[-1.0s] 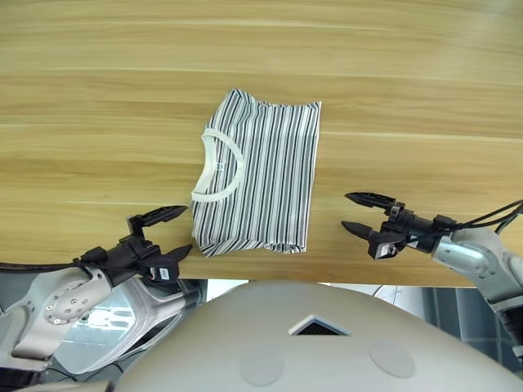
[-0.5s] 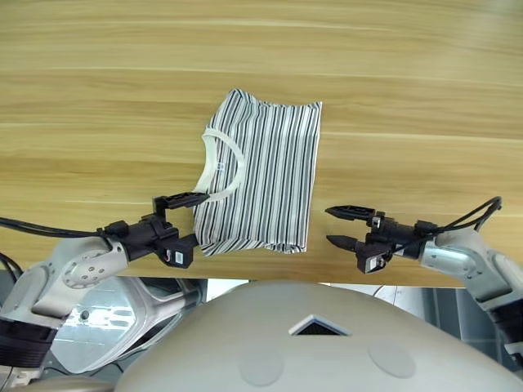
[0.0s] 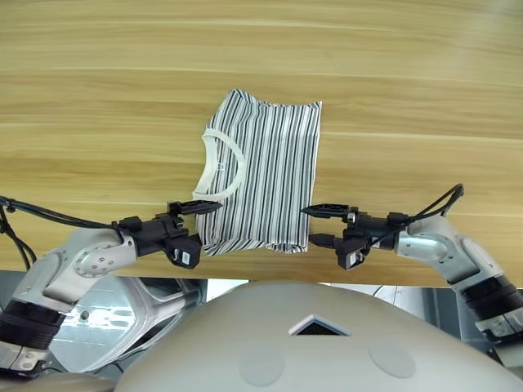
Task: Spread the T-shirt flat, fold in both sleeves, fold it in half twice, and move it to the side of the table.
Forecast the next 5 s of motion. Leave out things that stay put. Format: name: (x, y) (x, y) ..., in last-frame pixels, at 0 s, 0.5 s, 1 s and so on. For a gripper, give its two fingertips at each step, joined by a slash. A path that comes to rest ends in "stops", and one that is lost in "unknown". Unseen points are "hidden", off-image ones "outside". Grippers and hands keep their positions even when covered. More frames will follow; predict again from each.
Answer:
black and white striped T-shirt: (258, 176) (261, 174) (262, 173) (267, 173) (275, 174) (270, 167) (276, 142) (272, 139) (269, 137) (267, 131) (401, 103)
left gripper: (222, 205)/(216, 237) (226, 223)/(221, 233) (229, 226)/(225, 230) (234, 223)/(230, 227) (244, 225)/(239, 229) (238, 193)/(238, 198) (227, 127)/(230, 131) (206, 100)/(226, 112) (185, 72)/(223, 93) (119, 44)/(159, 51) (46, 66)/(68, 45)
right gripper: (300, 211)/(306, 237) (301, 209)/(304, 237) (299, 218)/(303, 236) (310, 230)/(313, 236) (333, 225)/(336, 231) (328, 188)/(329, 194) (318, 91)/(315, 98) (296, 97)/(287, 113) (273, 104)/(259, 128) (278, 85)/(256, 104) (433, 84)/(416, 92)

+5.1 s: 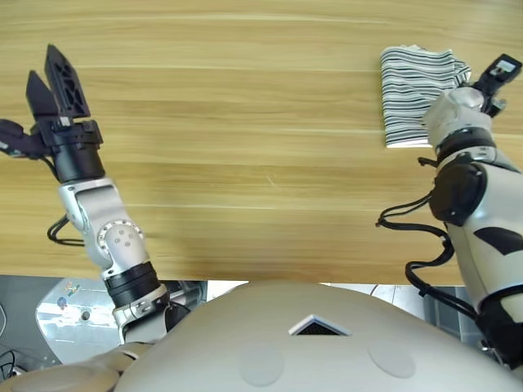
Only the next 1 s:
left gripper: (32, 70)/(50, 44) (101, 51)/(132, 37) (170, 32)/(214, 30)
right gripper: (464, 84)/(448, 90) (419, 53)/(394, 58) (373, 22)/(340, 26)

